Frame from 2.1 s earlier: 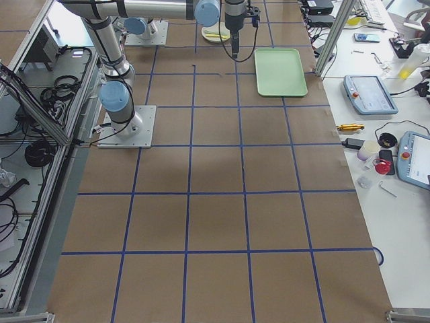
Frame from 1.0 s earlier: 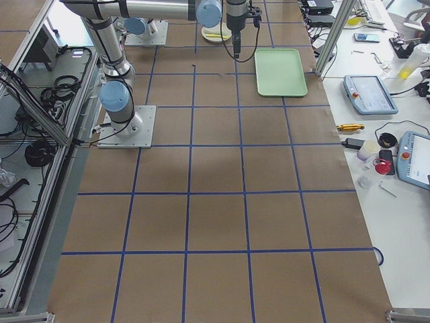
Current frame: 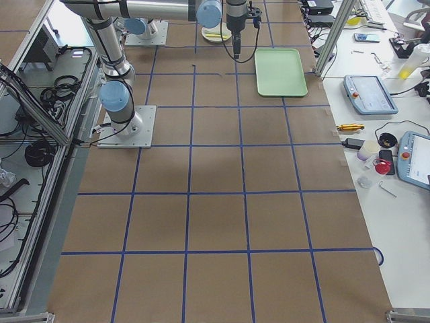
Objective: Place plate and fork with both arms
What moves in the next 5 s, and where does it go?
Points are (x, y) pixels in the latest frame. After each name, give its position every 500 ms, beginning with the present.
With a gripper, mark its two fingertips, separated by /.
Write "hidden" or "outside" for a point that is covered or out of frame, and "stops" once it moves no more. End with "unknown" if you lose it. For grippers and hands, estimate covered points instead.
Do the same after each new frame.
robot's left gripper: outside outside outside outside/(225, 4) outside/(223, 7) (224, 4)/(222, 11) (221, 11)/(220, 18) (217, 15)/(218, 22) (216, 16)/(217, 22) (215, 20)/(215, 23) (215, 22)/(215, 23)

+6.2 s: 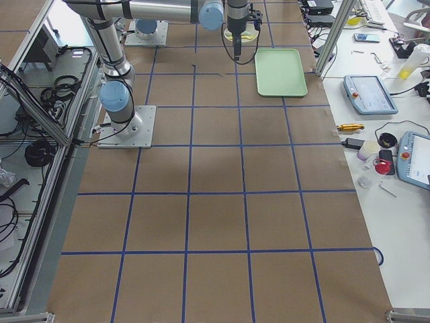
white round plate: (241, 32) (257, 46) (273, 59) (281, 66) stops
yellow fork: (241, 36) (257, 50) (273, 64) (280, 71) stops
pale green spoon: (239, 32) (255, 46) (270, 59) (278, 66) stops
robot's left gripper: (236, 24)/(236, 24) (259, 35)/(259, 35) (273, 48)/(274, 49) (275, 56)/(276, 56) (274, 50)/(275, 53) (255, 22)/(258, 29) outside/(235, 7) outside outside outside outside
robot's right gripper: (235, 47)/(236, 60) (235, 47)/(236, 60) (235, 47)/(236, 60) (235, 47)/(236, 60) (235, 47)/(236, 60) (235, 47)/(236, 60) (235, 47)/(236, 60) (239, 47)/(240, 60) (245, 49)/(247, 62) (270, 54)/(274, 66) (280, 60)/(282, 71)

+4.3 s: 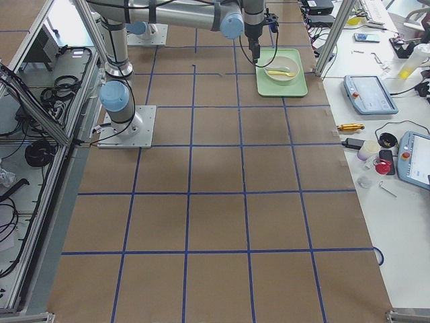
yellow fork: (281, 73) (281, 73) (281, 73) (281, 73) (281, 73) (281, 73) (281, 73) (281, 71) (282, 73) (282, 85) (282, 87)
robot's right gripper: (258, 51)/(262, 64) (278, 58)/(281, 70) (279, 61)/(281, 71) (276, 65)/(278, 74) (274, 68)/(276, 76) (273, 69)/(274, 77) (273, 71)/(274, 78) (274, 72)/(275, 75) (278, 74)/(279, 77) (276, 87)/(277, 90) (275, 86)/(275, 89)

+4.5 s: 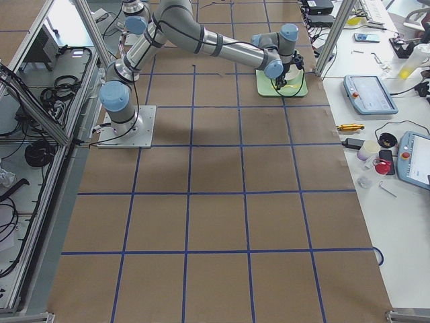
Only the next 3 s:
robot's right gripper: (276, 87)/(277, 90) (274, 86)/(275, 89) (272, 83)/(274, 92) (265, 67)/(269, 79) (239, 52)/(240, 65) (225, 44)/(226, 57) (225, 41)/(227, 55)

